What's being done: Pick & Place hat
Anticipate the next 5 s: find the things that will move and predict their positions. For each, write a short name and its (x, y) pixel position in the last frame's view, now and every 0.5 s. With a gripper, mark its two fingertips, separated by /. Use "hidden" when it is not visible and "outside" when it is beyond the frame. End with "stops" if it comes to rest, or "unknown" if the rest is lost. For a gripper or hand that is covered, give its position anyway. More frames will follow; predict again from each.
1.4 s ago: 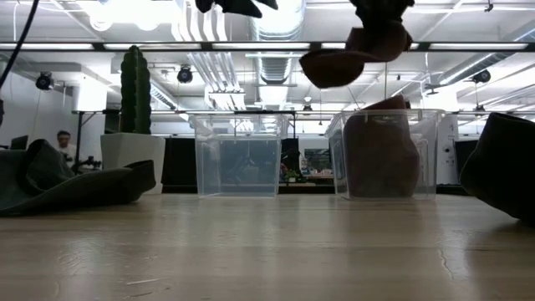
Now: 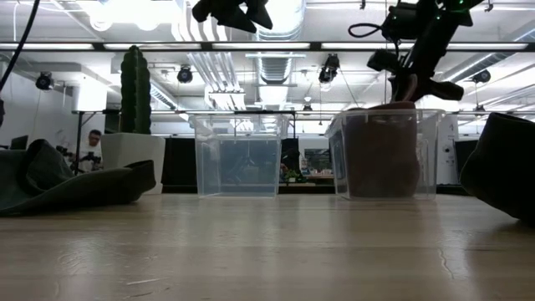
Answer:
brown cap: (384, 138) (384, 140) (385, 143) (385, 145) (385, 146) stops
robot's left gripper: (254, 24)/(269, 19) (254, 25)/(269, 22) (254, 26)/(269, 22) (255, 26)/(270, 22) (255, 26)/(270, 22) (255, 28)/(270, 23) (254, 30)/(269, 25) (255, 30)/(270, 25) (261, 22)/(275, 16) outside (258, 7)/outside
robot's right gripper: (390, 114)/(393, 116) (379, 112)/(383, 114) (377, 114)/(388, 121) (391, 99)/(405, 105) (379, 79)/(385, 82) (390, 116)/(390, 116) (383, 138)/(383, 138) (395, 89)/(395, 89) (419, 26)/(419, 26) (475, 12)/(475, 12) outside

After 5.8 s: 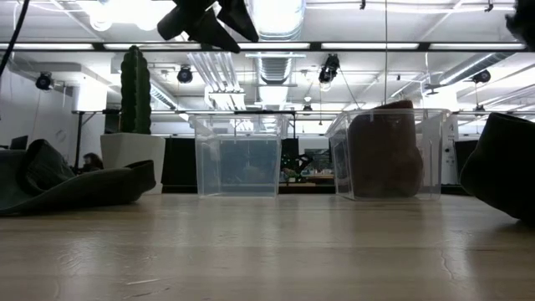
dark green cap: (505, 167) (505, 167) (507, 163) (506, 166) (502, 168) (497, 171) (468, 135) (422, 74) (372, 28) (309, 42) (246, 57)
robot's left gripper: (242, 41)/(260, 30) (241, 44)/(258, 34) (240, 44)/(258, 34) (240, 44)/(258, 34) (240, 44)/(258, 34) (241, 44)/(258, 34) (241, 44)/(258, 34) (235, 26)/(251, 14) outside stops
robot's right gripper: outside outside outside outside outside outside outside outside (395, 35)/(395, 36) (321, 53)/(321, 54) (264, 60)/(264, 61)

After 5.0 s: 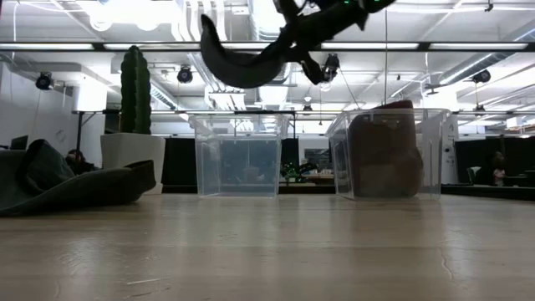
dark green cap: (246, 57) (243, 82) (242, 107) (246, 128) (245, 148) (245, 168) stops
robot's left gripper: outside outside outside outside outside outside (170, 21)/(183, 5) (81, 68)/(104, 62) (20, 92)/(48, 93) outside/(13, 129) outside/(29, 154)
robot's right gripper: (264, 60)/(264, 61) (261, 95)/(261, 95) (263, 99)/(265, 101) (259, 91)/(267, 98) (271, 83)/(278, 88) (282, 55)/(286, 59) outside outside outside outside outside

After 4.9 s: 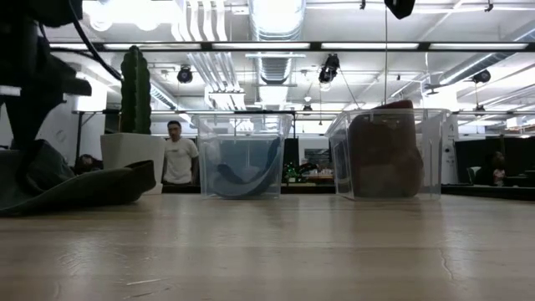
dark green cap: (67, 181) (77, 182) (88, 184) (126, 156) (182, 108) (239, 60) (252, 89) (254, 117) stops
robot's left gripper: outside/(26, 144) (11, 160)/(47, 159) (61, 198)/(89, 189) (144, 147)/(145, 147) (191, 10)/(191, 10) (232, 25)/(232, 25) (240, 103)/(240, 103) (243, 110)/(244, 109) stops

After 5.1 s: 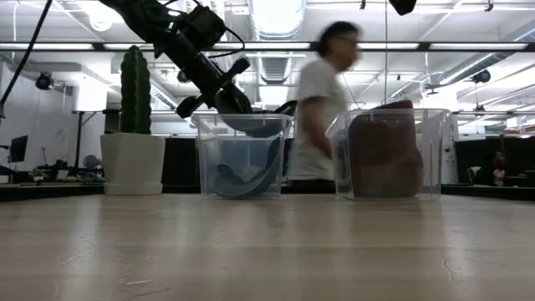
dark green cap: (253, 115) (244, 124) (243, 133) (241, 145) (241, 147) stops
robot's left gripper: (243, 109)/(244, 108) (236, 113)/(245, 105) (230, 108)/(241, 100) (218, 79)/(228, 72) (228, 82)/(237, 76) (217, 111)/(227, 107) (230, 129)/(240, 125) (227, 113)/(237, 108) (227, 64)/(236, 55) outside outside

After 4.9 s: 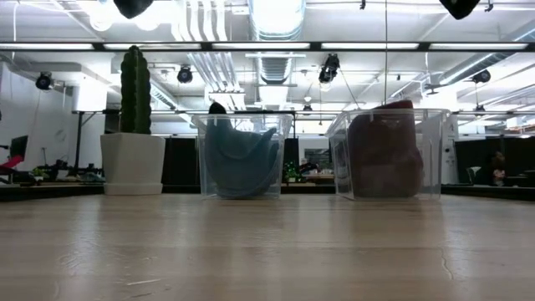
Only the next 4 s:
robot's left gripper: outside (161, 12)/outside (143, 40)/(133, 20) (144, 56)/(135, 39) (143, 80)/(136, 66) (138, 108)/(131, 97) (144, 72)/(136, 61) (140, 101)/(131, 90) (140, 100)/(132, 89)
robot's right gripper: outside outside outside (448, 35)/(442, 42) (448, 53)/(440, 58) (448, 61)/(441, 66) stops

